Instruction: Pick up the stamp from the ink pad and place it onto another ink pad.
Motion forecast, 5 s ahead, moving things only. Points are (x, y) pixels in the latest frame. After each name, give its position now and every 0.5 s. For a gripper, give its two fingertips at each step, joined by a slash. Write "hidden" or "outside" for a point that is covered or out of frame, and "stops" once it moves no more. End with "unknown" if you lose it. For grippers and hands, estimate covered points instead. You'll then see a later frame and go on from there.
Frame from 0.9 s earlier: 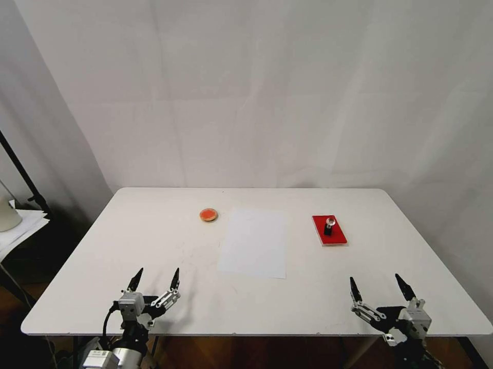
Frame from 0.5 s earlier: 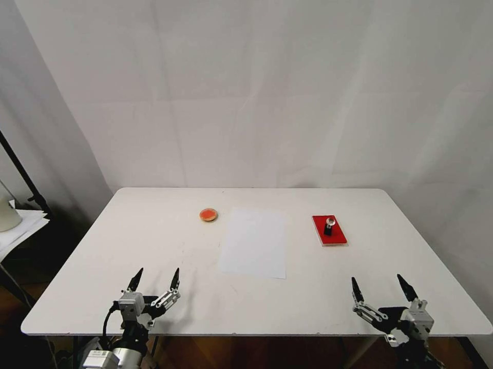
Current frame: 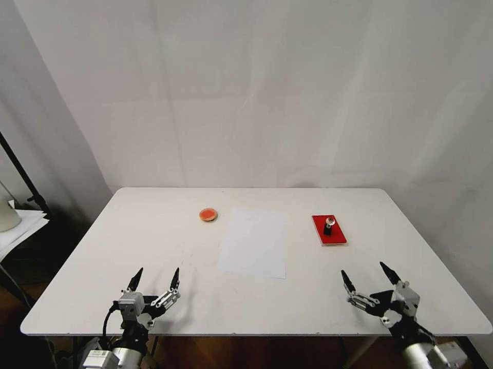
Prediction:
black stamp with silver top: (329, 227) (329, 227) (329, 227) (329, 227) (331, 228) (320, 212) (281, 210) (258, 219) (253, 216) (235, 213) (217, 211)
robot's right gripper: (382, 261)/(345, 268) (368, 233)/(340, 237) (346, 221)/(320, 224) (339, 219)/(322, 221) (334, 222)/(330, 223) (329, 214)/(327, 215) (274, 196)/(273, 197) (257, 216)/(255, 217) (251, 202)/(249, 203) (213, 195)/(211, 197) (206, 201)/(204, 202)

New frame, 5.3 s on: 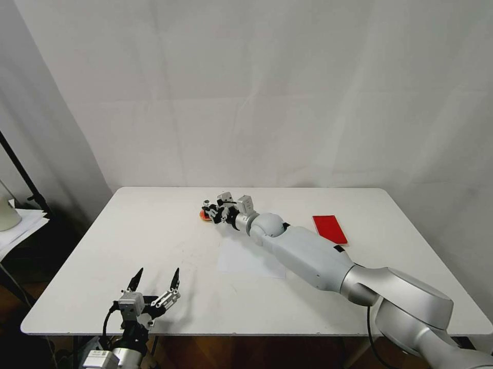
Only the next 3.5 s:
robot's right gripper: (205, 204)/(203, 205) (206, 204)/(201, 207) (214, 199)/(196, 210) (243, 200)/(222, 220) (343, 191)/(312, 203) (412, 243)/(373, 246) (406, 276)/(363, 278) unknown

